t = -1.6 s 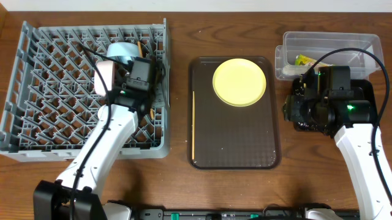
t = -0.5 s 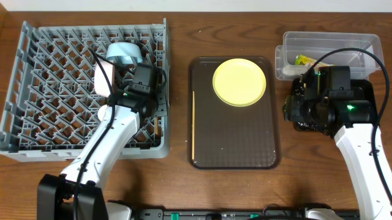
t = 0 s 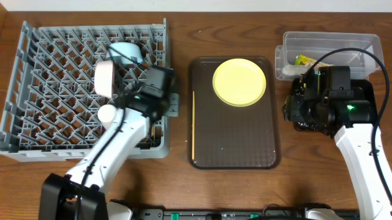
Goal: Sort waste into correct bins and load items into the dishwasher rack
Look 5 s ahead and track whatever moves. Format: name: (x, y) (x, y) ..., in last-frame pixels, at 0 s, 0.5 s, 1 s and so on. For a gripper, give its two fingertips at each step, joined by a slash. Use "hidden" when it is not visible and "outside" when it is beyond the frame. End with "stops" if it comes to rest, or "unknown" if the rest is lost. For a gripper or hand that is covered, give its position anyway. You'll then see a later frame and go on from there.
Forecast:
wooden chopstick: (194, 125) (194, 125) (195, 125) (194, 124) (194, 122) (164, 94) (160, 99) (156, 105) stops
robot's left gripper: (165, 98)/(177, 100) (193, 110)/(204, 114) (196, 119)/(207, 122) (199, 119)/(203, 120) (198, 116)/(199, 117) (167, 84)/(167, 84) (152, 87)/(161, 87) (165, 80)/(177, 81) (191, 59)/(205, 63) (228, 88)/(239, 96) (218, 101)/(229, 108)
robot's right gripper: (283, 107)/(301, 110) (283, 107)/(301, 110) (283, 107)/(301, 110) (283, 107)/(301, 110) (283, 108)/(301, 110) (283, 108)/(301, 110) (283, 108)/(301, 110) (283, 108)/(301, 110) (294, 112)/(313, 116) (303, 115)/(323, 121) (303, 115)/(323, 121)

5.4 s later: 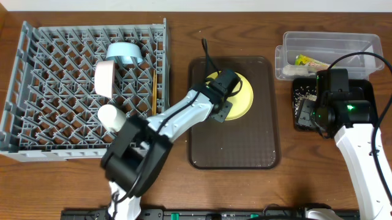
yellow plate: (228, 96) (227, 97) (225, 94) (224, 94) (225, 91) (193, 78) (152, 62) (157, 68) (151, 70) (149, 80) (145, 82)
robot's left gripper: (215, 103)/(225, 109) (230, 82)/(245, 91) (245, 102)/(256, 112) (248, 111)/(250, 113) (250, 107)/(250, 108) (223, 78)/(223, 78) (163, 54)/(164, 54) (159, 58)/(160, 57) (149, 55)/(149, 55) (145, 58)/(145, 58) (130, 68)/(137, 63)

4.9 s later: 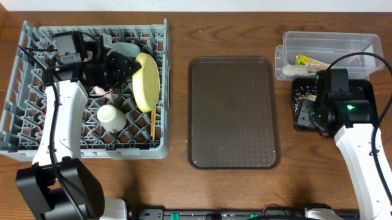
robot's left gripper: (134, 66)/(139, 63) (122, 62)/(134, 57) (113, 64)/(134, 61) (125, 105)/(152, 106) (109, 126)/(141, 126) (102, 136)/(136, 136) stops
robot's right gripper: (301, 115)/(322, 121) (300, 110)/(321, 116) (279, 66)/(302, 68) (270, 98)/(298, 100) (285, 108)/(319, 111) (287, 127)/(321, 131) (289, 130)/(323, 134) (291, 121)/(326, 121) (281, 128)/(315, 124) stops

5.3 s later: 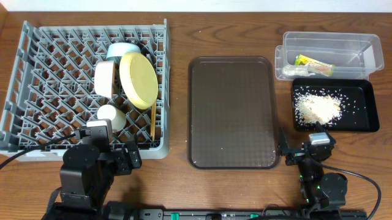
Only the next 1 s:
robot's left gripper: (101, 136)/(136, 136) (100, 139)/(135, 138) (104, 126)/(135, 125)

